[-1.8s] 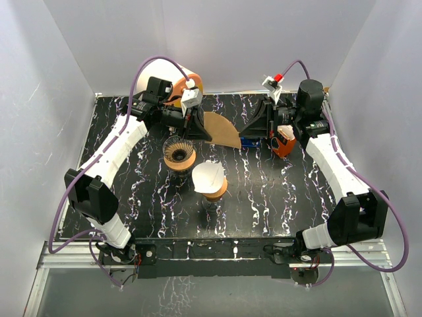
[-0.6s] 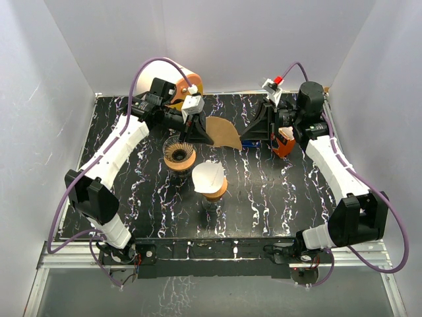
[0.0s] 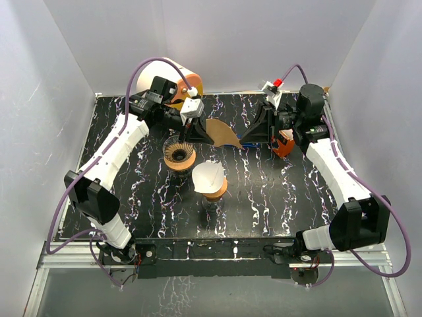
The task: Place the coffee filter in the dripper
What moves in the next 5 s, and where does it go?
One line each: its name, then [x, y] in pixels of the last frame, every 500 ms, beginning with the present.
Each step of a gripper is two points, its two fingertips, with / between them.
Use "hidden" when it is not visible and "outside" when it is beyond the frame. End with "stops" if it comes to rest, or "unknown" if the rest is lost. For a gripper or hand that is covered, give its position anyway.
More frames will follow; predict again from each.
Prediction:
robot's left gripper: [215, 143]/[215, 143] [218, 144]/[218, 145] [220, 145]/[220, 146] [221, 146]/[221, 147] stops

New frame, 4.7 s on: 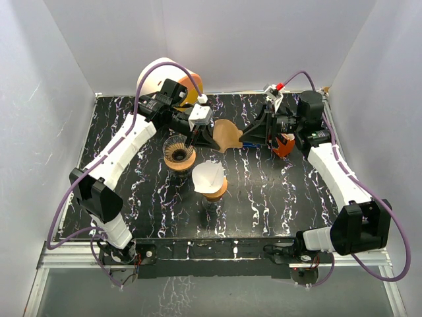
brown paper coffee filter: [227, 135] [227, 136] [227, 137] [229, 139] [230, 144] [230, 147] [230, 145] [231, 143] [231, 141] [233, 138] [233, 137]
robot's right gripper: [238, 138]/[238, 134] [237, 139]/[237, 134] [237, 140]/[238, 133] [242, 143]/[242, 135] [249, 143]/[248, 134] [250, 143]/[249, 134] [251, 147]/[249, 138] [248, 146]/[248, 138] [246, 146]/[245, 139] [241, 141]/[241, 136] [240, 138]/[240, 134]

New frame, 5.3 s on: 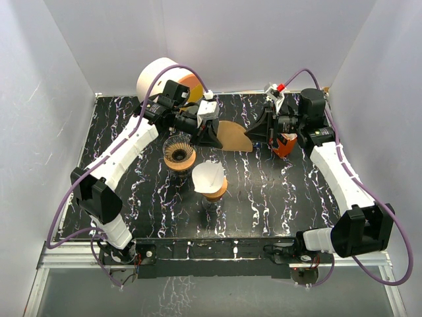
brown paper coffee filter: [233, 137] [241, 128] [243, 127] [240, 133] [239, 139] [239, 143] [240, 144] stops
robot's left gripper: [224, 146]/[224, 147] [220, 125]/[221, 139] [226, 115]/[225, 132] [230, 121]/[227, 135] [235, 127]/[230, 141] [241, 135]/[237, 147] [241, 138]/[236, 149] [240, 140]/[235, 150] [238, 147]/[233, 157] [236, 150]/[233, 154] [235, 154]/[235, 154]
robot's right gripper: [240, 136]/[240, 136] [248, 126]/[248, 126] [248, 129]/[249, 128] [244, 134]/[245, 133] [242, 139]/[242, 139] [241, 143]/[241, 142] [241, 143]/[241, 142] [241, 145]/[241, 144] [241, 147]/[241, 146] [240, 146]/[241, 145] [243, 139]/[244, 138]

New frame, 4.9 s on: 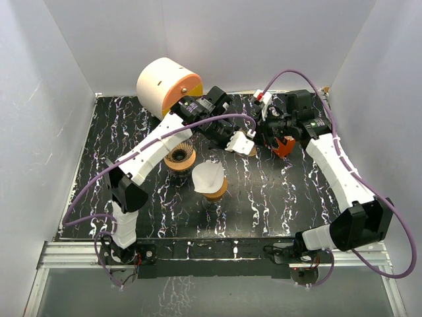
brown paper coffee filter: [243, 145] [240, 145] [237, 144] hidden [184, 133] [182, 145] [181, 146] [181, 147] [180, 154] stops
robot's left gripper: [234, 153]/[234, 154] [235, 155]/[234, 155] [230, 146]/[230, 147] [197, 123]/[197, 123] [182, 137]/[182, 137] [180, 148]/[180, 149] [176, 141]/[178, 150] [172, 139]/[175, 149] [167, 134]/[171, 146] [164, 146]/[168, 159] [164, 153]/[168, 168]
robot's right gripper: [243, 140]/[243, 139] [246, 135]/[247, 133] [243, 138]/[248, 131] [242, 139]/[248, 131] [233, 133]/[239, 126] [227, 136]/[233, 128] [217, 138]/[222, 130] [205, 138]/[211, 129] [192, 141]/[199, 132] [192, 144]/[199, 133] [194, 146]/[202, 135]

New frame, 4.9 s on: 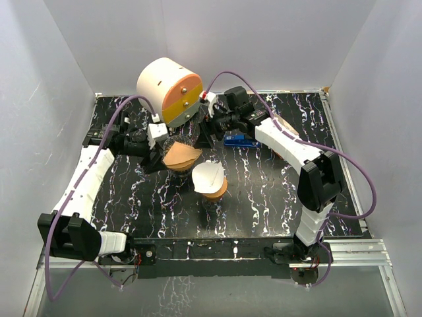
brown paper coffee filter: [181, 155] [182, 154] [182, 154] [182, 153] [183, 153] [182, 152] [180, 151] [179, 150] [177, 148] stops
robot's left gripper: [163, 152]/[168, 167] [166, 151]/[170, 168] [167, 150]/[172, 168] [167, 147]/[173, 163] [167, 144]/[174, 158] [163, 139]/[172, 152] [161, 137]/[171, 147] [161, 136]/[171, 146] [160, 135]/[171, 144] [160, 136]/[171, 145] [159, 140]/[171, 149]
robot's right gripper: [194, 146]/[201, 135] [195, 147]/[203, 135] [196, 148]/[203, 137] [197, 149]/[204, 138] [197, 149]/[205, 138] [200, 145]/[208, 132] [200, 142]/[208, 128] [196, 142]/[203, 129] [189, 148]/[198, 135] [188, 148]/[197, 135] [185, 147]/[194, 134]

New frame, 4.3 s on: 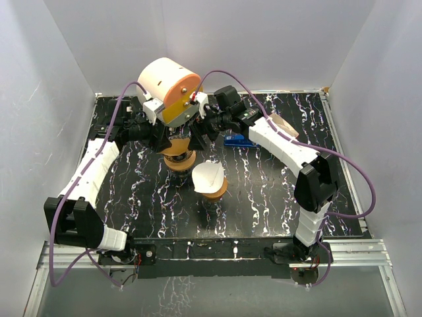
robot's right gripper: [188, 148]/[197, 134] [187, 149]/[195, 136] [185, 144]/[195, 132] [181, 148]/[193, 135] [182, 150]/[194, 137] [181, 155]/[193, 142] [180, 154]/[192, 140] [181, 152]/[192, 137] [182, 151]/[194, 136] [183, 148]/[195, 133] [183, 144]/[195, 129]

